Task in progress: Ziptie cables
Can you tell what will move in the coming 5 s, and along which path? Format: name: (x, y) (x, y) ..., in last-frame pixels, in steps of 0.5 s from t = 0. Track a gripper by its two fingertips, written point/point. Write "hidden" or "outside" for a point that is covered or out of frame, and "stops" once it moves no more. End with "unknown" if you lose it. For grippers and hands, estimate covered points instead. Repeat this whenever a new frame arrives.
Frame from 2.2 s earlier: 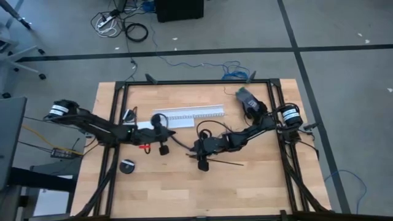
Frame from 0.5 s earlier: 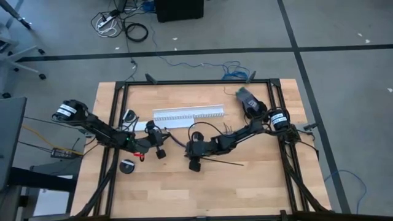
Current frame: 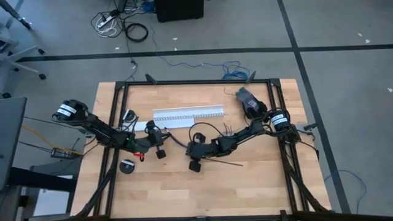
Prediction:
black zip tie: (214, 160) (208, 170) (207, 173) (207, 173) (207, 168) (207, 167) (208, 163) (213, 147) (215, 137) (207, 137) (198, 136)
robot's left gripper: (172, 135)/(172, 135) (172, 135)/(172, 135) (172, 137)/(172, 137) (172, 137)/(172, 137) (172, 137)/(172, 137) (172, 137)/(172, 137) (172, 137)/(172, 137) (172, 137)/(172, 137) (177, 142)/(177, 142) (177, 137)/(178, 138) (179, 132)/(180, 133)
robot's right gripper: (187, 155)/(187, 153) (184, 152)/(184, 152) (184, 155)/(184, 154) (184, 156)/(185, 151) (183, 153)/(183, 149) (182, 150)/(183, 146) (185, 151)/(185, 150) (186, 140)/(186, 140) (186, 135)/(186, 135) (178, 128)/(178, 128) (173, 122)/(173, 122)

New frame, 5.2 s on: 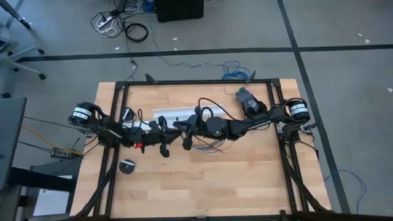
black zip tie: (195, 136) (197, 137) (198, 138) (198, 138) (199, 139) (200, 139) (203, 140) (205, 148) (204, 160) hidden hidden
robot's left gripper: (183, 131)/(183, 133) (187, 134)/(187, 136) (185, 131)/(186, 137) (188, 130)/(189, 136) (189, 132)/(189, 134) (189, 133)/(189, 133) (189, 134)/(189, 134) (189, 142)/(189, 142) (189, 148)/(189, 148) stops
robot's right gripper: (173, 123)/(173, 123) (174, 124)/(174, 124) (174, 124)/(174, 124) (173, 125)/(173, 125) (173, 126)/(173, 126) (172, 132)/(173, 128) (177, 133)/(178, 123) (184, 133)/(187, 123) (192, 160)/(192, 150) (190, 158)/(191, 150) (190, 154)/(191, 148)

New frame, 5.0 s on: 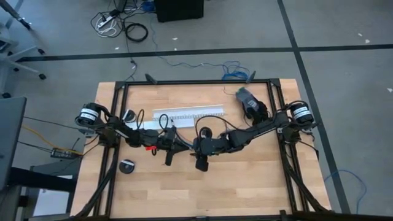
black zip tie: hidden hidden hidden hidden (201, 160) (192, 173) (195, 168) (200, 152) (194, 135) (189, 117) (185, 106)
robot's left gripper: (189, 148)/(189, 148) (190, 148)/(190, 148) (190, 148)/(190, 148) (188, 150)/(188, 150) (188, 152)/(188, 152) (185, 157)/(185, 157) (183, 153)/(183, 153) (179, 145)/(179, 145) (170, 134)/(170, 134) (168, 122)/(168, 122) (168, 115)/(168, 115)
robot's right gripper: (190, 154)/(191, 148) (190, 153)/(191, 149) (190, 150)/(190, 150) (185, 146)/(185, 146) (188, 141)/(188, 141) (199, 131)/(199, 131) (195, 137)/(196, 133) (192, 132)/(195, 123) (179, 135)/(183, 131) (176, 130)/(181, 127) (176, 115)/(180, 114)

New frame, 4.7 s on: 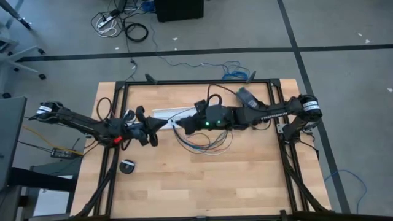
black zip tie: (187, 110) (184, 103) (185, 100) (187, 97) (186, 92) (185, 90) (181, 87) (181, 89) (177, 97) (170, 100) (178, 111)
robot's left gripper: (168, 121)/(168, 121) (171, 117)/(171, 117) (179, 116)/(179, 116) (179, 115)/(179, 115) (180, 116)/(180, 116) (181, 116)/(181, 116) (181, 116)/(181, 116) (181, 117)/(181, 118) (182, 118)/(182, 118) (182, 120)/(182, 120) (179, 118)/(179, 118)
robot's right gripper: (175, 121)/(180, 119) (176, 112)/(180, 111) (176, 111)/(180, 110) (178, 111)/(180, 110) (178, 109)/(180, 108) (178, 109)/(180, 108) (179, 108)/(179, 108) (179, 109)/(179, 109) (179, 113)/(179, 113) (176, 120)/(176, 120) (183, 122)/(184, 121)

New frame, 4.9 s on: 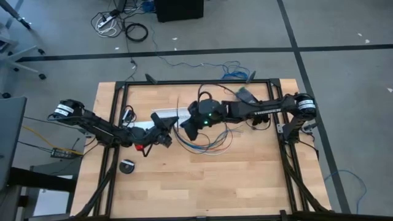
black zip tie: (177, 111) (179, 110) (171, 142) (168, 170) (171, 180) (172, 172) (172, 168) (174, 168) (176, 168) stops
robot's left gripper: (179, 118)/(179, 118) (179, 121)/(179, 121) (172, 144)/(172, 144) (154, 180)/(154, 180) (165, 190)/(165, 190) (172, 183)/(172, 183) (172, 185)/(172, 185) (171, 183)/(171, 183) (174, 186)/(174, 186) stops
robot's right gripper: (180, 124)/(180, 124) (206, 110)/(207, 109) (213, 112)/(215, 111) (212, 125)/(212, 124) (208, 140)/(209, 139) (207, 147)/(208, 146) (206, 143)/(206, 142) (202, 140)/(203, 139) (180, 136)/(180, 135) (174, 135)/(177, 130) (175, 136)/(178, 131)

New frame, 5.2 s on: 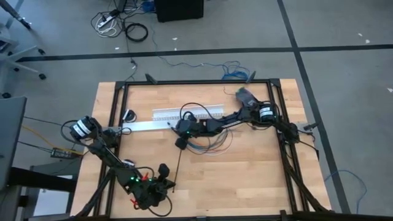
black zip tie: (177, 166) (184, 165) (191, 163) (193, 163) (194, 164) (194, 164) (194, 162) stops
bundle of multicoloured cables: (203, 141) (224, 135) (245, 129) (238, 134) (225, 143) (215, 149) stops
robot's left gripper: (175, 184)/(175, 184) (178, 183)/(178, 183) (189, 179)/(189, 179) (194, 178)/(194, 178) (194, 175)/(194, 175) (194, 175)/(194, 175) (194, 175)/(194, 175) (192, 174)/(192, 174) stops
robot's right gripper: (177, 133)/(177, 133) (206, 124)/(206, 123) (247, 113)/(247, 113) (198, 141)/(198, 141) (182, 155)/(182, 155) (184, 158)/(184, 155) (189, 146)/(191, 141) (194, 136)/(195, 134) (198, 133)/(199, 131) (200, 136)/(201, 134) (200, 137)/(201, 135)

